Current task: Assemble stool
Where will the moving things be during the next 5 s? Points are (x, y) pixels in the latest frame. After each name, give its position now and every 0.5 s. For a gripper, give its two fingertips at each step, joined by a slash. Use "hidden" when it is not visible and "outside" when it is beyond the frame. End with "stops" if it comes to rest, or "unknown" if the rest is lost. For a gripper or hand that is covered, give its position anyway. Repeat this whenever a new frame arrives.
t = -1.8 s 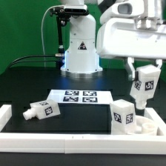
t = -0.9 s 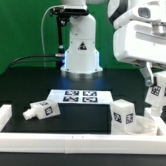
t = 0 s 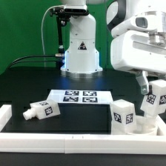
white stool leg: (155, 101) (152, 105) (152, 108) (151, 111) (150, 112) (151, 112) (151, 112) (150, 112) (150, 112) (150, 112) (150, 111)
round white stool seat: (135, 129) (135, 129) (134, 129) (132, 129) (131, 129) stops
gripper: (151, 93)/(161, 94) (148, 97)/(158, 99) (150, 100)/(160, 101) (147, 105)/(157, 106) (143, 105)/(158, 106) (151, 94)/outside (152, 92)/outside (155, 92)/(159, 88) (159, 97)/(152, 91) (158, 107)/(145, 97) (152, 104)/(148, 100)

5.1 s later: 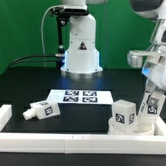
white stool leg: (150, 110) (149, 109) (148, 109) (136, 109) (133, 110) (130, 110) (129, 110) stops
white stool leg: (124, 117) (117, 107) (117, 102) (106, 102) (107, 102) (107, 103) (107, 104) (106, 106) (106, 108) stops
round white stool seat: (131, 128) (128, 124) (127, 123) (120, 122) (121, 122) (122, 122) (122, 123) (123, 124) (123, 125) stops
gripper: (152, 104)/(150, 100) (147, 100)/(155, 100) (146, 99)/(157, 102) (131, 100)/(146, 104) (126, 101)/(141, 106) (127, 101)/(139, 107) (127, 103)/(132, 109) (132, 103)/(131, 109) (136, 95)/(137, 106) (132, 89)/(145, 98) (127, 83)/(156, 88)

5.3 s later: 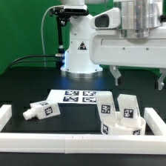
white stool leg: (129, 111) (129, 111) (129, 111) (129, 111) (129, 111) (130, 111) (131, 111) (132, 110) (133, 107) (140, 113) (143, 115)
white stool leg: (106, 109) (106, 109) (106, 109) (106, 109) (106, 109) (106, 109) (105, 108) (108, 105) (117, 100) (117, 105) (116, 108)
round white stool seat: (123, 125) (123, 125) (123, 125) (123, 125) (123, 125) (123, 125) (122, 125) (123, 124) (129, 123) (133, 126) (133, 127)
gripper: (124, 85)/(155, 88) (125, 88)/(155, 85) (127, 91)/(148, 86) (128, 97)/(135, 88) (127, 109)/(134, 99) (128, 111)/(136, 103) (125, 108)/(137, 106) (126, 103)/(143, 105) (128, 101)/(144, 104) (137, 108)/(148, 112) (137, 108)/(144, 113)

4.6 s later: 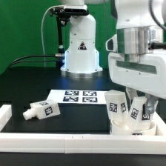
white stool leg: (142, 114) (143, 115) (145, 117) (146, 119) (146, 119) (146, 119) (146, 119) (146, 119) (146, 119) (146, 119) (143, 119)
gripper: (137, 108)/(147, 112) (138, 108)/(144, 113) (147, 109)/(142, 112) (145, 105)/(141, 111) (138, 101)/(150, 103) (141, 98)/outside (138, 99)/outside (139, 101)/outside (136, 102)/(158, 96) (143, 111)/(161, 103) (143, 110)/(156, 106)

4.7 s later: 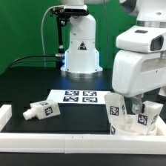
white stool leg: (146, 119) (141, 119) (136, 119) (130, 119) (121, 116) (120, 115) stops
white stool leg: (116, 110) (118, 109) (120, 108) (123, 106) (132, 107) (135, 108) (137, 108) stops
gripper: (141, 112)/(159, 104) (143, 110)/(156, 107) (133, 108)/(150, 109) (126, 107)/(142, 110) (118, 104)/(127, 109) (117, 102)/(120, 107) (106, 88)/(115, 95) (102, 86)/(112, 93) (75, 85)/(90, 91) (69, 87)/(85, 93) (44, 92)/(56, 98)

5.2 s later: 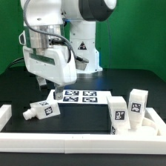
white stool leg: (43, 110) (42, 110) (41, 110) (40, 111) (41, 112) (41, 112) (41, 112) (39, 110) (38, 108) (40, 107) (40, 106)
gripper: (44, 92)/(57, 99) (40, 95)/(51, 102) (37, 99)/(48, 106) (40, 101)/(45, 104) (42, 102)/(42, 103) (40, 99)/(44, 101) (38, 102)/(49, 110) (34, 105)/(43, 112) (36, 106)/(41, 110) (41, 103)/(38, 107) (43, 103)/(36, 106)

